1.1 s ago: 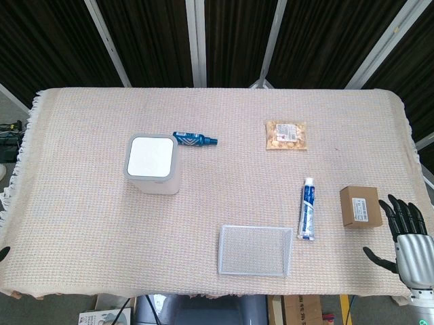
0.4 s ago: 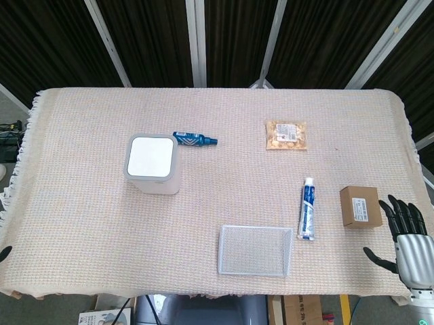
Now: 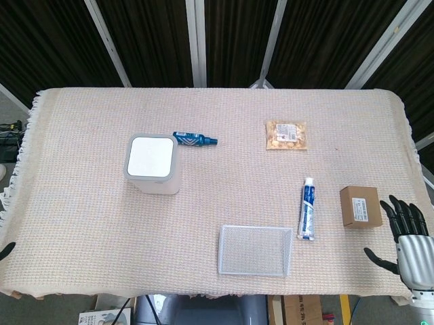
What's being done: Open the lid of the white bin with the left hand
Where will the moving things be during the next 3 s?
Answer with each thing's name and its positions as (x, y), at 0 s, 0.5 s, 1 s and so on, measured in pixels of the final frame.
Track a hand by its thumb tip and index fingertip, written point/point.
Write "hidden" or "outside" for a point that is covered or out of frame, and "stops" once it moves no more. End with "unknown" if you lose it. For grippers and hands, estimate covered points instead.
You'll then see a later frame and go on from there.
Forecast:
left hand: (14, 243)/(0, 198) (50, 193)/(54, 164) (100, 180)/(111, 160) (135, 179)/(147, 162) (139, 183)/(149, 171) (134, 183)/(138, 176) (112, 190)/(119, 169)
right hand: (365, 249)/(380, 201) (358, 251)/(371, 203) (357, 250)/(368, 202) (357, 248)/(370, 201) stops

